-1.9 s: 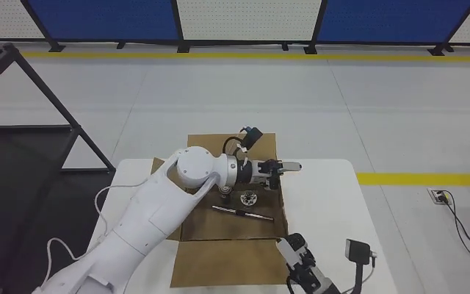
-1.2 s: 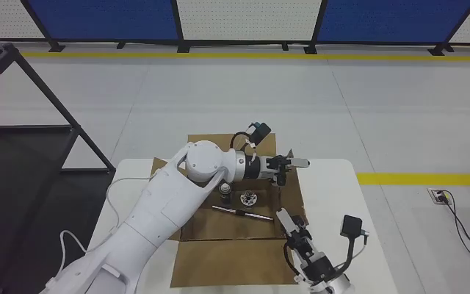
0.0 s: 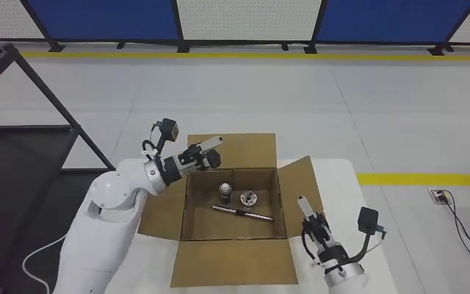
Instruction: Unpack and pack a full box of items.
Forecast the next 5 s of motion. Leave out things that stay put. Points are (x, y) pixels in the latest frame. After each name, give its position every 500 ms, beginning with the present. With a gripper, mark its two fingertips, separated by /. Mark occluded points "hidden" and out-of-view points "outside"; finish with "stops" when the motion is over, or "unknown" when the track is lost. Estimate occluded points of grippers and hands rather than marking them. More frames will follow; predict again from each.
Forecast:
robot's left gripper: (217, 156)/(219, 138) (207, 159)/(207, 141) (180, 177)/(178, 157) (166, 188)/(161, 166) (167, 191)/(159, 167) (172, 193)/(166, 168) (174, 193)/(168, 168) (166, 176)/(158, 154) (159, 164)/(145, 145) (143, 159)/(120, 138) (108, 168)/(71, 148)
robot's right gripper: (301, 197)/(311, 217) (301, 185)/(307, 212) (300, 179)/(306, 208) (303, 177)/(307, 207) (306, 178)/(308, 210) (297, 186)/(303, 218) (295, 185)/(301, 217) (287, 172)/(293, 199) (271, 169)/(281, 193) (233, 174)/(258, 190) (209, 183)/(254, 186)

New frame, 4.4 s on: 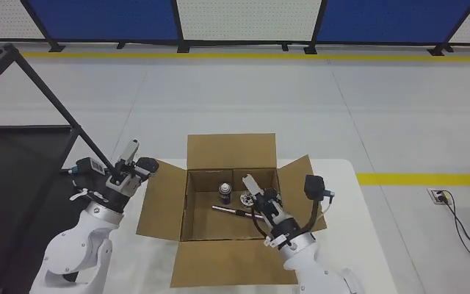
round metal part: (249, 198) hidden hidden hidden hidden hidden hidden hidden hidden hidden (256, 212)
robot's left gripper: (152, 161)/(134, 141) (109, 166)/(74, 146) (108, 168)/(71, 148) (81, 177)/(39, 154) (88, 177)/(42, 154) stops
robot's right gripper: (246, 175)/(264, 193) (205, 183)/(248, 188) (207, 185)/(251, 188) (210, 195)/(252, 189) (219, 202)/(260, 194) (224, 205)/(264, 196) (226, 203)/(263, 192) (232, 201)/(258, 193) (234, 198)/(251, 193) (233, 198)/(252, 193) (244, 213)/(265, 203)

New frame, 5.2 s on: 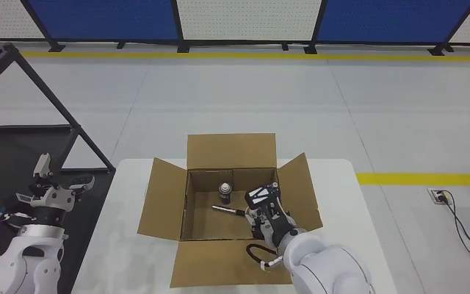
round metal part: (256, 212) (304, 211) (352, 210) (364, 214) (350, 222) (337, 230) (336, 225) hidden (340, 226) (340, 226) hidden
robot's right gripper: (246, 216)/(267, 205) (253, 215)/(277, 203) (341, 196)/(365, 196) (346, 227)/(371, 228) (337, 227)/(360, 233) (326, 228)/(349, 234) (328, 219)/(348, 227) (329, 219)/(356, 230) (344, 200)/(389, 226) (316, 186)/(371, 191) (311, 189)/(367, 191)

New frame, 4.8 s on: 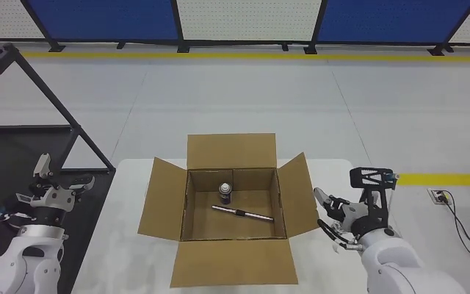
dark spray can: (225, 193) (225, 193) (225, 193) (225, 193) (225, 193) (225, 193) (225, 193) (224, 192) (230, 191) (274, 186) (329, 198)
robot's left gripper: (88, 177)/(42, 154) (88, 178)/(43, 154) (71, 182)/(14, 162) (73, 183)/(18, 163) (80, 182)/(30, 161) (83, 183)/(35, 162) (81, 184)/(32, 163) (81, 185)/(32, 164) (89, 184)/(44, 162) (97, 183)/(56, 160) (112, 180)/(77, 155)
robot's right gripper: (311, 189)/(367, 191) (272, 188)/(327, 171) (213, 187)/(256, 159) (209, 208)/(246, 186) (210, 212)/(247, 192) (206, 208)/(241, 192) (205, 200)/(241, 188) (216, 192)/(227, 188) (218, 188)/(230, 184) (247, 185)/(263, 178) (328, 184)/(346, 185)

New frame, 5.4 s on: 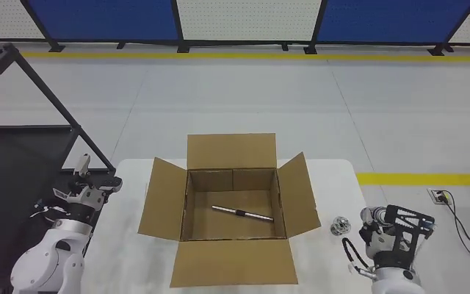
dark spray can: (375, 216) (371, 225) (367, 233) (363, 242) (365, 246) (366, 248) (366, 248) (366, 248) hidden hidden hidden
robot's left gripper: (116, 180)/(83, 155) (116, 180)/(82, 155) (117, 180)/(82, 155) (114, 181)/(79, 155) (113, 181)/(77, 156) (113, 182)/(77, 157) (110, 183)/(72, 158) (106, 181)/(66, 158) (98, 183)/(56, 160) (87, 187)/(40, 166) (84, 187)/(35, 166)
robot's right gripper: (368, 208)/(386, 214) (360, 231)/(374, 237) (352, 230)/(366, 235) (356, 234)/(369, 240) (359, 237)/(372, 244) (345, 234)/(390, 254) (341, 206)/(402, 210) (327, 199)/(388, 193) (269, 190)/(317, 158) (227, 187)/(259, 155) (223, 195)/(252, 159)

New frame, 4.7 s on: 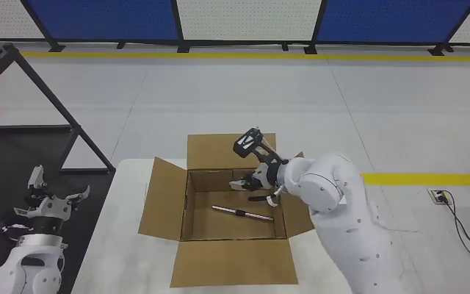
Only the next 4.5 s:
robot's right gripper: (228, 187)/(260, 156) (221, 206)/(245, 168) (229, 217)/(243, 178) (231, 225)/(240, 189) (237, 224)/(243, 202) (235, 221)/(242, 203) (232, 230)/(247, 194) (229, 228)/(246, 193) (234, 221)/(243, 204) (235, 223)/(243, 208)

